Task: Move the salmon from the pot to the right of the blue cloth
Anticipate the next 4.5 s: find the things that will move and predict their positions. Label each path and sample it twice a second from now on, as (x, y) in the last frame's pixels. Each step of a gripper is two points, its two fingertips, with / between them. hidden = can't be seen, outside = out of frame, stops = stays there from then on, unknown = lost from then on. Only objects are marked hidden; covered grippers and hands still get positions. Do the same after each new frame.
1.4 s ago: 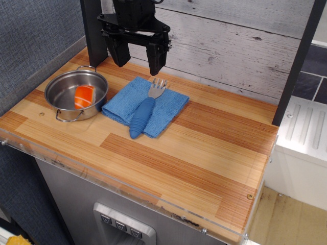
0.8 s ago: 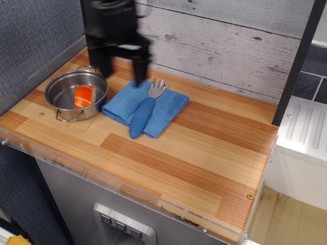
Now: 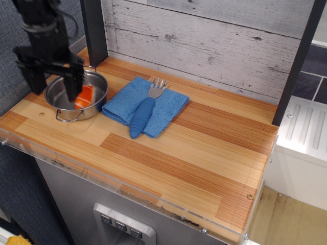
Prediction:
orange salmon sushi: (85, 97) (85, 97) (84, 99) (98, 98) (124, 96) (151, 93) (191, 118) (205, 131) stops
black robot gripper: (38, 93)/(72, 101) (55, 94)/(88, 101) (64, 99)/(96, 105) (81, 103)/(112, 108) (108, 100)/(138, 106) (136, 97)/(165, 104) (176, 121)/(203, 130) (183, 130)/(217, 141) (153, 96)/(191, 107) (126, 64)/(166, 75)

